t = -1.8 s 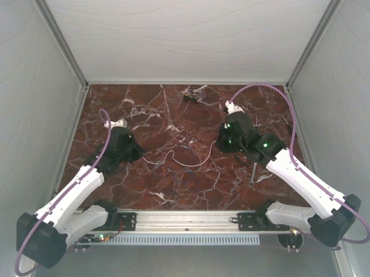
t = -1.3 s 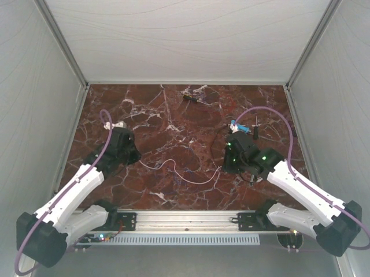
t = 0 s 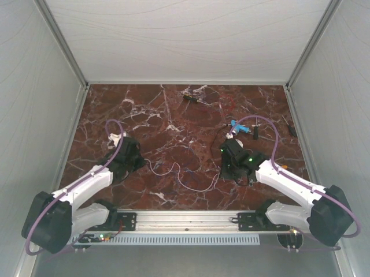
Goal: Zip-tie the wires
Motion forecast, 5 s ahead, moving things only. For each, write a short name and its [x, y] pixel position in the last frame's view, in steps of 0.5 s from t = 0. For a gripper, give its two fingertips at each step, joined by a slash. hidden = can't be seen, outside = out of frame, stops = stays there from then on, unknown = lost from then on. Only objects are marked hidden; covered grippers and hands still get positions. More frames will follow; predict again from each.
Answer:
robot's left gripper: [141, 164]/[145, 161] [133, 163]/[146, 156] [128, 157]/[144, 147] [125, 151]/[143, 144] [122, 157]/[140, 151] stops
robot's right gripper: [220, 177]/[223, 177] [214, 175]/[228, 176] [209, 162]/[228, 162] [196, 143]/[215, 141] [188, 124]/[204, 121] [195, 113]/[207, 112] [199, 111]/[206, 110] [200, 109]/[204, 109] [201, 110]/[204, 110] [202, 109]/[203, 109] [204, 92]/[205, 92]

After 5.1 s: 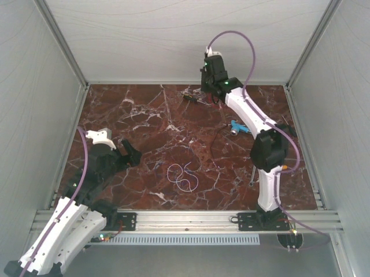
red wire: [217, 109] [204, 107] [189, 110] [174, 114] [171, 113] [172, 111] [173, 109] [174, 109] [170, 108] [167, 109] [174, 141]
robot's left gripper: [122, 158]/[141, 153] [122, 158]/[141, 153] [125, 155]/[143, 151] [146, 147]/[160, 149] [153, 137]/[165, 141] [165, 126]/[175, 131] [177, 131]/[178, 132] [174, 126]/[180, 131] [178, 127]/[178, 127] [169, 125]/[170, 125] [149, 137]/[149, 137]
robot's right gripper: [204, 86]/[205, 86] [198, 60]/[199, 60] [183, 52]/[184, 52] [165, 67]/[166, 66] [161, 72]/[162, 71] [166, 71]/[167, 70] [170, 70]/[171, 69] [170, 71]/[171, 70] [169, 71]/[170, 71] [182, 76]/[183, 75] [200, 122]/[201, 122]

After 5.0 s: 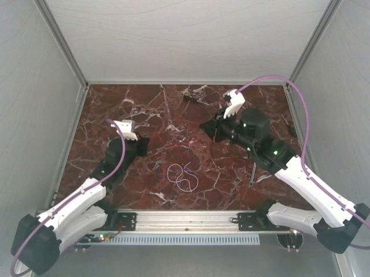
red wire: [174, 143] [175, 158] [177, 166] [178, 171] [178, 170] [178, 166] [177, 163] stops
robot's left gripper: [148, 138]/[148, 138] [139, 148]/[139, 148] [135, 150]/[135, 150] [133, 150]/[134, 150] [135, 153]/[135, 153] [139, 155]/[142, 156] [134, 153]/[150, 158] [133, 147]/[153, 151] [128, 137]/[150, 139] [121, 144]/[143, 148] [126, 144]/[147, 150]
robot's right gripper: [200, 125]/[201, 124] [208, 151]/[209, 151] [212, 166]/[213, 166] [217, 179]/[218, 179] [217, 183]/[218, 183] [215, 179]/[219, 179] [212, 173]/[226, 174] [210, 160]/[227, 161] [201, 133]/[219, 135] [194, 107]/[207, 117] [200, 106]/[206, 116]

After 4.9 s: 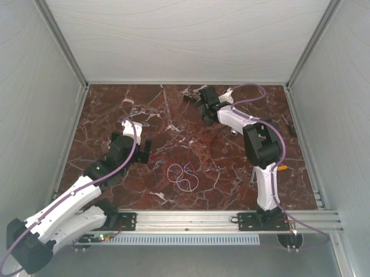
purple wire: [213, 99] [213, 99] [213, 99] [213, 99] [213, 99] [213, 99] [213, 99] [213, 99] [210, 99] [205, 83] [189, 81]
robot's right gripper: [199, 107]/[206, 117] [202, 107]/[205, 114] [206, 108]/[207, 112] [211, 108]/[211, 109] [218, 107]/[219, 108] [216, 88]/[226, 97] [215, 98]/[222, 102] [215, 103]/[216, 103] [213, 104]/[213, 105] [213, 75]/[214, 75] [200, 67]/[201, 67]

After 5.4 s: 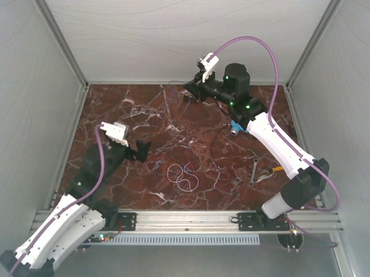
purple wire: [177, 98] [176, 114] [181, 126] [184, 133] [184, 137] [183, 137] [182, 136] [173, 132] [167, 129] [166, 123] [166, 117]
robot's left gripper: [130, 133]/[150, 141] [133, 110]/[153, 122] [157, 100]/[172, 114] [172, 101]/[178, 118] [171, 105]/[175, 122] [179, 112]/[180, 122] [182, 118]/[182, 119] [171, 99]/[171, 99] [171, 79]/[171, 80] [167, 71]/[167, 71] [163, 65]/[163, 66]
robot's right gripper: [184, 85]/[185, 85] [181, 91]/[181, 90] [190, 101]/[191, 99] [197, 106]/[197, 104] [197, 109]/[198, 107] [197, 111]/[197, 109] [196, 111]/[196, 109] [188, 127]/[192, 111] [175, 143]/[179, 118] [169, 143]/[173, 126] [161, 142]/[165, 130]

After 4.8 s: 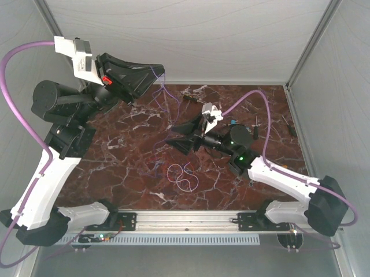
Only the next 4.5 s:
purple wire: [165, 118] [166, 116] [167, 116] [173, 133] [179, 156] [180, 169] [180, 177] stops
robot's left gripper: [164, 66]/[164, 66] [162, 64]/[163, 64] [150, 61]/[150, 61] [146, 115]/[146, 115] [145, 149]/[145, 149] [146, 161]/[146, 161] [147, 177]/[147, 177] [140, 183]/[150, 178] [132, 169]/[149, 159] [160, 186]/[162, 185]
robot's right gripper: [166, 140]/[170, 129] [156, 145]/[158, 137] [163, 139]/[164, 138] [190, 148]/[191, 147] [214, 176]/[215, 176] [216, 190]/[217, 190] [216, 193]/[219, 192] [210, 191]/[223, 190] [198, 181]/[212, 177] [182, 191]/[184, 190]

